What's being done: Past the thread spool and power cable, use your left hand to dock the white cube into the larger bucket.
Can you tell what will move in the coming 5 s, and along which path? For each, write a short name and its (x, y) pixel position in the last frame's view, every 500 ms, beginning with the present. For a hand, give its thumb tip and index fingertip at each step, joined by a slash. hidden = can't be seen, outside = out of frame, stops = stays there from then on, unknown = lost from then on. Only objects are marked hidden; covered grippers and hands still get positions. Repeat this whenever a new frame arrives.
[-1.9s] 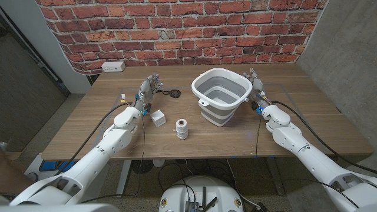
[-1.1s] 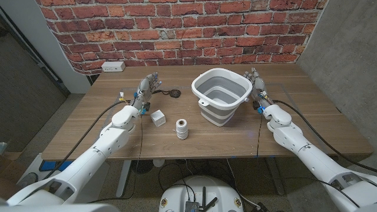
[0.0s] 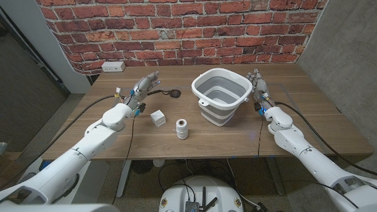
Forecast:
left robot hand: (159, 82)/(158, 72) (156, 81)/(157, 72) (158, 79)/(158, 72) (161, 85)/(160, 77) (160, 92)/(161, 81) (156, 98)/(160, 85) (152, 104)/(158, 89) (150, 110)/(159, 94) (152, 117)/(162, 99) (153, 122)/(166, 104) (155, 124)/(167, 106)

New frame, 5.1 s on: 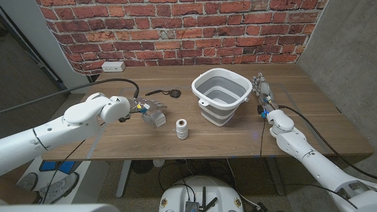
white cube: (158, 118) (158, 118) (158, 118) (158, 118) (158, 118) (158, 117) (158, 113) (157, 108) (157, 103) (157, 98) (160, 92)
left robot hand: (155, 125)/(167, 107) (156, 127)/(167, 110) (156, 128)/(168, 113) (157, 128)/(168, 115) (157, 127)/(166, 116) (157, 125)/(165, 116) (156, 120)/(165, 111) (156, 114)/(164, 106) (156, 110)/(164, 101) (157, 105)/(165, 96) (159, 98)/(167, 89)

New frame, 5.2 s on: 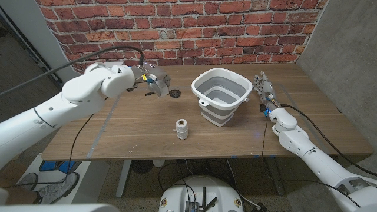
white cube: (161, 89) (166, 83) (173, 75) (181, 68) (192, 63) (203, 59) (214, 59) (221, 64) (224, 72) (223, 80) (222, 86)
left robot hand: (160, 95)/(168, 86) (164, 89)/(173, 80) (173, 80)/(181, 72) (182, 71)/(190, 65) (192, 66)/(200, 61) (203, 62)/(211, 58) (214, 62)/(222, 58) (221, 66)/(229, 62) (223, 74)/(232, 71) (222, 82)/(230, 80) (221, 89)/(229, 86)
right robot hand: (256, 77)/(262, 72) (257, 77)/(263, 72) (257, 76)/(263, 71) (257, 75)/(264, 71) (259, 75)/(266, 71) (260, 74)/(267, 70) (262, 74)/(269, 70) stops

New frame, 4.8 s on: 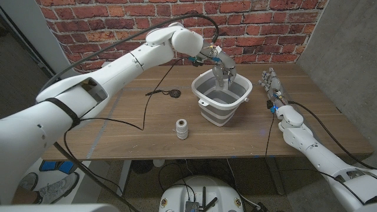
white cube: (222, 84) (221, 90) (221, 94) (221, 100) hidden hidden hidden hidden hidden hidden hidden
left robot hand: (221, 87)/(230, 84) (220, 92)/(229, 89) (221, 96)/(229, 93) (220, 100)/(230, 96) (219, 101)/(232, 98) (219, 102)/(233, 99) (219, 102)/(233, 97) (220, 102)/(233, 95) (221, 98)/(234, 89) (224, 94)/(235, 84) (222, 86)/(233, 74)

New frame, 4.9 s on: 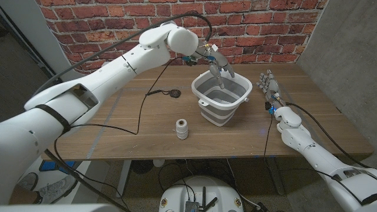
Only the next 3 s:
left robot hand: (223, 88)/(234, 77) (221, 79)/(228, 64) (217, 71)/(218, 55) (212, 65)/(207, 50) (203, 61)/(193, 50) (191, 59)/(180, 52) (183, 58)/(174, 54)

